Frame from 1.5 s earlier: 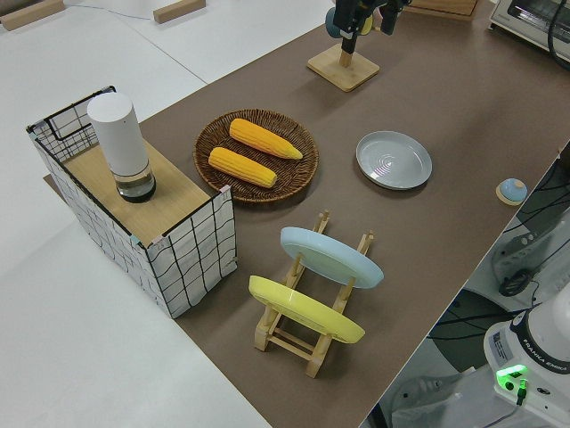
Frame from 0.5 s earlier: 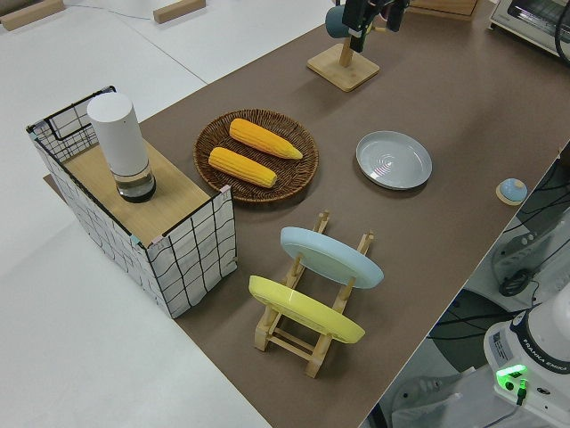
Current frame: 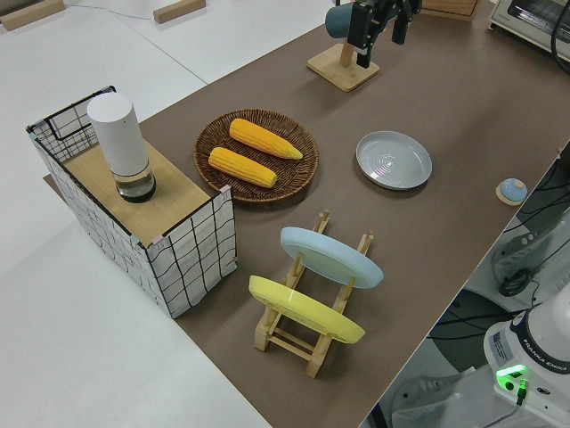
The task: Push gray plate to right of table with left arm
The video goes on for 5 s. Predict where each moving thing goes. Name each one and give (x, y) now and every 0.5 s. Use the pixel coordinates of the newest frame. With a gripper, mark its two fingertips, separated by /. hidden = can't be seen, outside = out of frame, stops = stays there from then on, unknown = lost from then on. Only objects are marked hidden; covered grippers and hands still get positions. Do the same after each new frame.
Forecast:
gray plate: (394, 160) (394, 160) (394, 160) (394, 160) (394, 160) (394, 160) (395, 160) (396, 160) (397, 159) (419, 146) (436, 132)
robot's left gripper: (395, 46)/(364, 68) (393, 78)/(364, 100) (403, 112)/(377, 133) (394, 146)/(371, 166) (393, 165)/(372, 185) (388, 172)/(369, 194) (388, 173)/(373, 193) (380, 183)/(379, 184) (381, 180)/(381, 181) (403, 167)/(402, 168) (422, 152)/(421, 153)

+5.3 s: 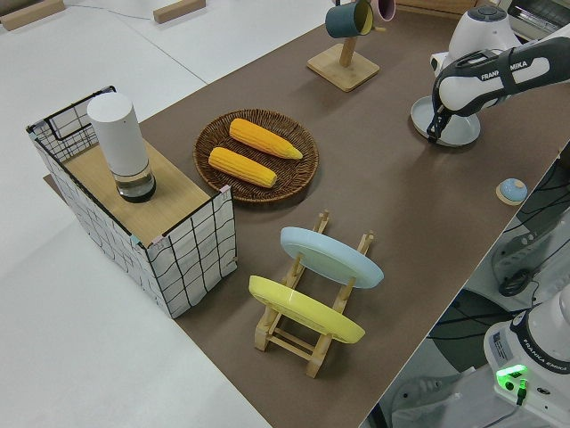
gray plate: (445, 121) (453, 108) (458, 101) (462, 99) stops
robot's left gripper: (432, 140)/(432, 140) (442, 126)/(441, 127) (451, 118)/(451, 119) (454, 117)/(453, 117) (454, 117)/(453, 118) (459, 112)/(450, 128) (461, 107)/(449, 125) (456, 83)/(440, 101) (430, 66)/(410, 84) (409, 66)/(383, 84) (394, 51)/(362, 70)

